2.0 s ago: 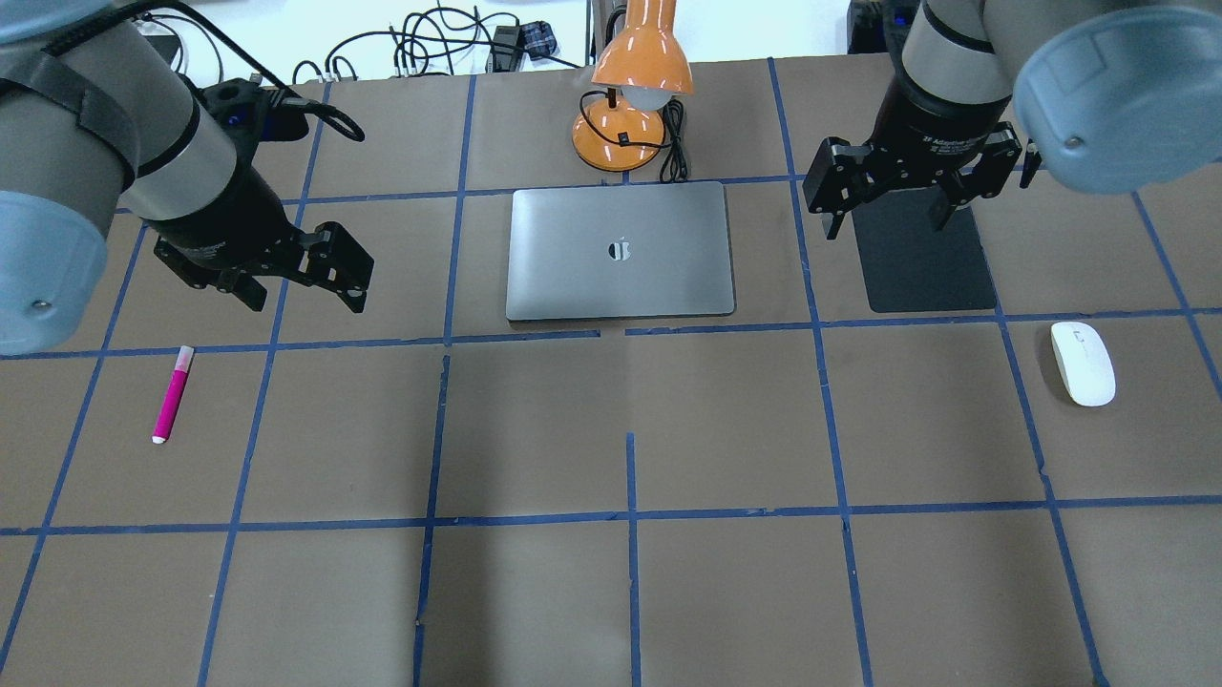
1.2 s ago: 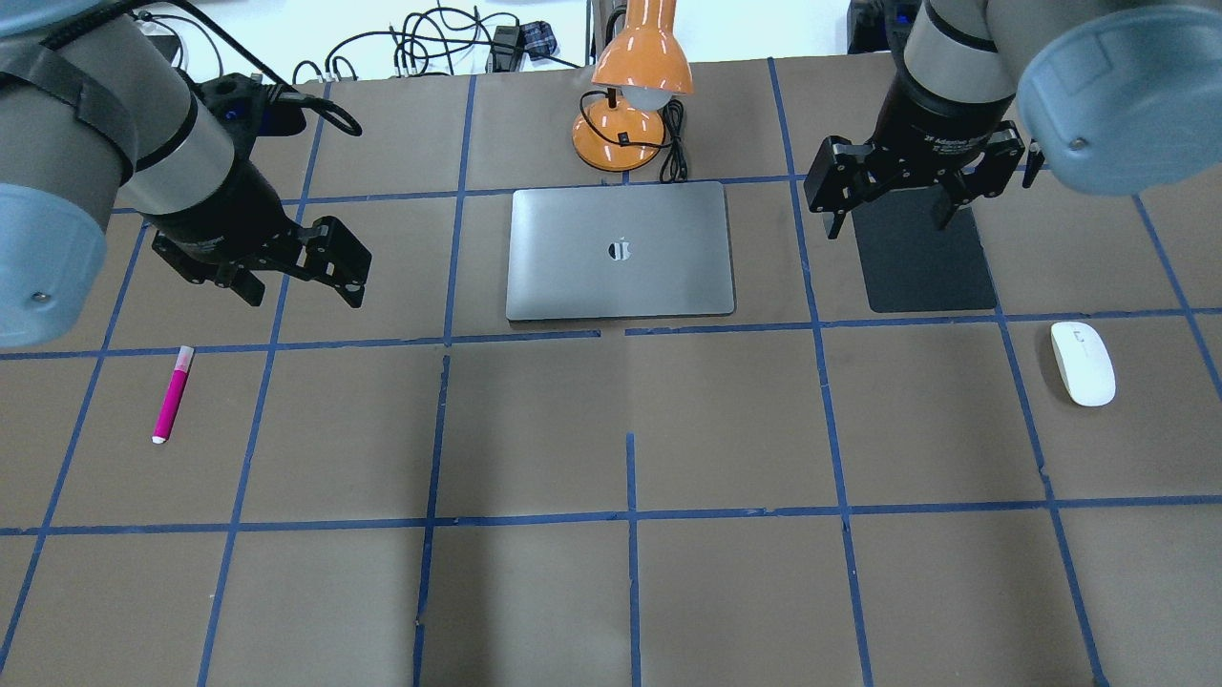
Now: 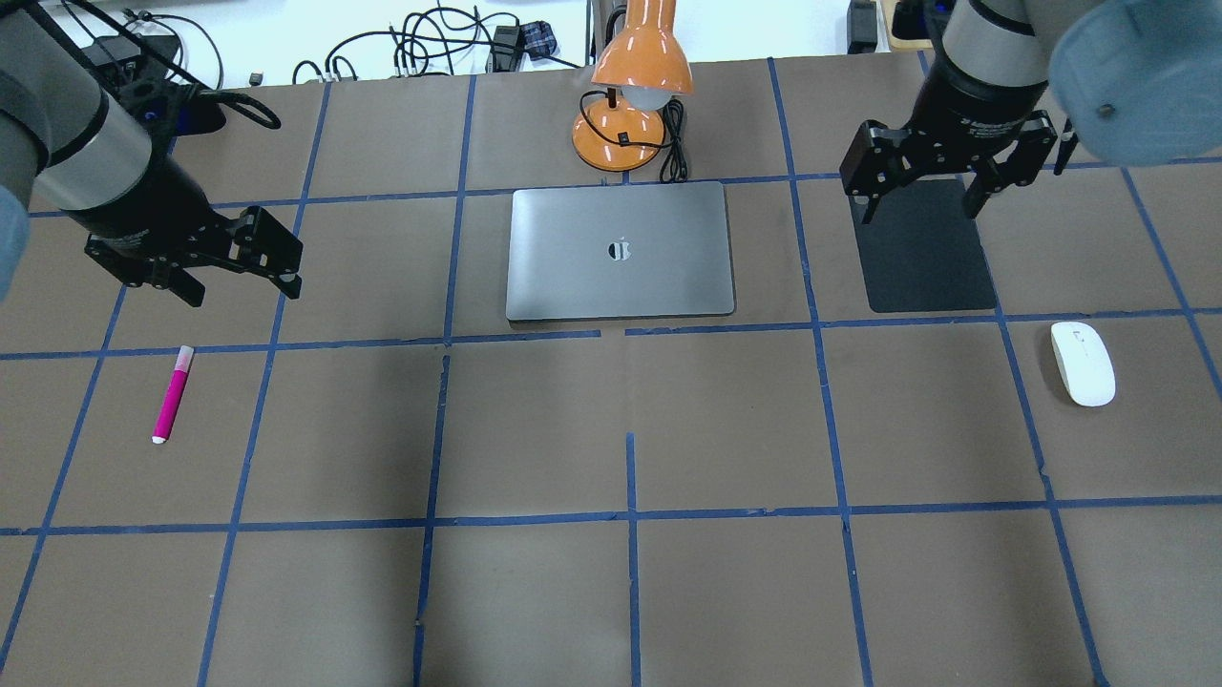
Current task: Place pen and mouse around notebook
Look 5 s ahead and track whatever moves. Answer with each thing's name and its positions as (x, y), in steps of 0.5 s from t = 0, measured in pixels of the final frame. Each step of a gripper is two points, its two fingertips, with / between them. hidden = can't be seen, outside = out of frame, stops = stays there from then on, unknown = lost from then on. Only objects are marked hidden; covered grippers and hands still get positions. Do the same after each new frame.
pink marker pen: (172, 395) (172, 395) (172, 395) (172, 395) (172, 395) (172, 395) (172, 395) (165, 395) (148, 393) (166, 343) (259, 311)
white computer mouse: (1083, 363) (1083, 363) (1083, 363) (1083, 363) (1089, 361) (1094, 360) (1109, 344) (1044, 257) (932, 247) (923, 243) (911, 233)
robot's left gripper: (207, 299)/(296, 292) (149, 308)/(232, 298) (96, 321)/(168, 318) (104, 352)/(167, 355) (129, 369)/(187, 375) (135, 382)/(191, 388) (146, 389)/(194, 394) (162, 393)/(178, 395) (149, 392)/(160, 393) (156, 345)/(168, 344) (251, 306)/(264, 302)
robot's right gripper: (868, 217)/(964, 213) (967, 288)/(1049, 286) (1038, 334)/(1112, 326) (1060, 349)/(1132, 344) (1052, 357)/(1121, 353) (1050, 367)/(1106, 363) (1077, 351)/(1123, 348) (1010, 261)/(1057, 257) (900, 253)/(942, 251) (896, 250)/(937, 248) (896, 217)/(962, 214)

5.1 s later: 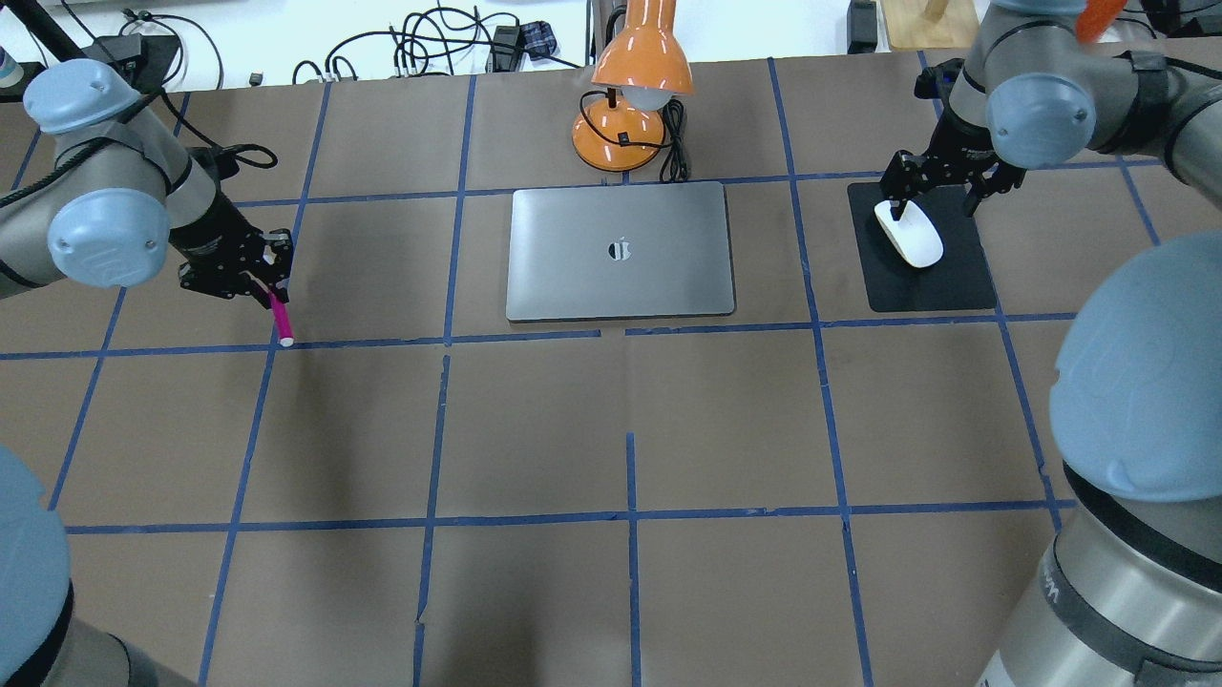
pink marker pen: (277, 305) (380, 302) (485, 318) (536, 333) (577, 348) (612, 362) (619, 369) stops
robot's left gripper: (269, 303)/(281, 299) (370, 302)/(381, 295) (479, 320)/(487, 311) (553, 341)/(558, 330) (595, 363)/(598, 352) (608, 370)/(611, 359) (615, 376)/(618, 365) (621, 379)/(623, 368) (622, 382)/(625, 370) (613, 387)/(626, 337) (531, 317)/(574, 265)
robot's right gripper: (898, 214)/(964, 211) (898, 186)/(973, 180) (878, 198)/(965, 184) (867, 221)/(958, 205) (859, 224)/(952, 212) (830, 232)/(925, 220) (828, 233)/(923, 220) (835, 233)/(931, 220) (830, 223)/(927, 218) (847, 218)/(947, 209) (841, 216)/(941, 208)

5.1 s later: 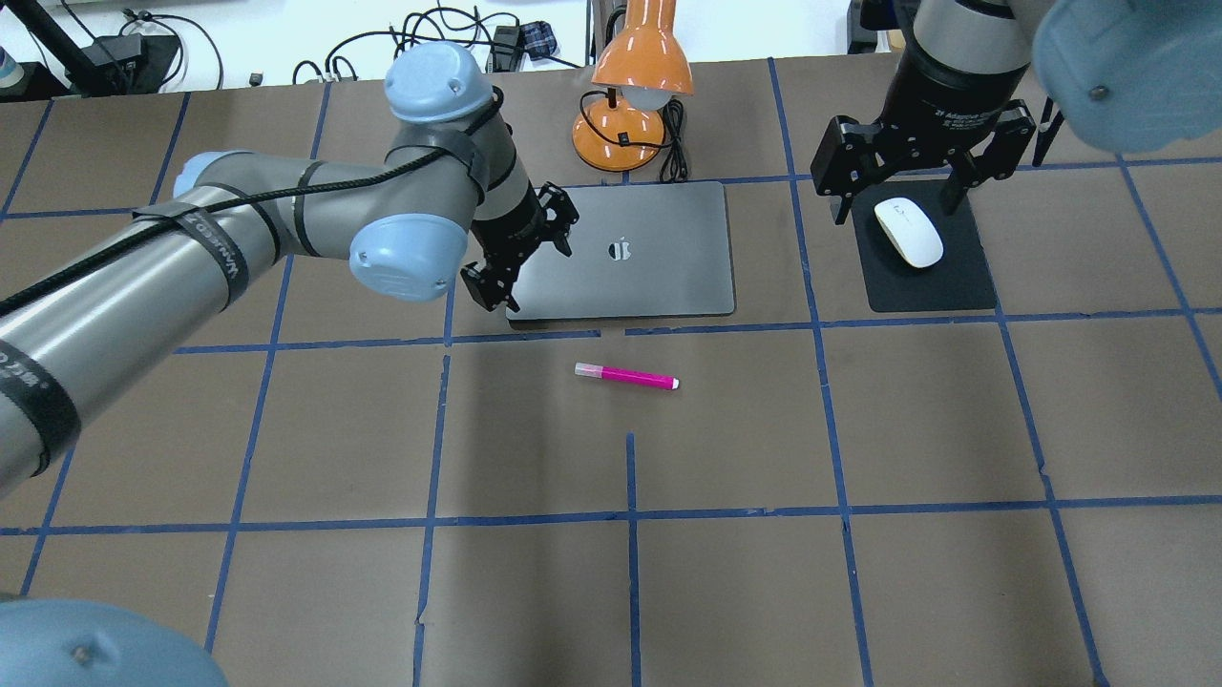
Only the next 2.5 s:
robot's left gripper: (512, 306)/(560, 255) (388, 250)/(461, 223) (335, 231)/(419, 215) (313, 246)/(402, 238) (298, 272)/(388, 272) (271, 279)/(362, 279)

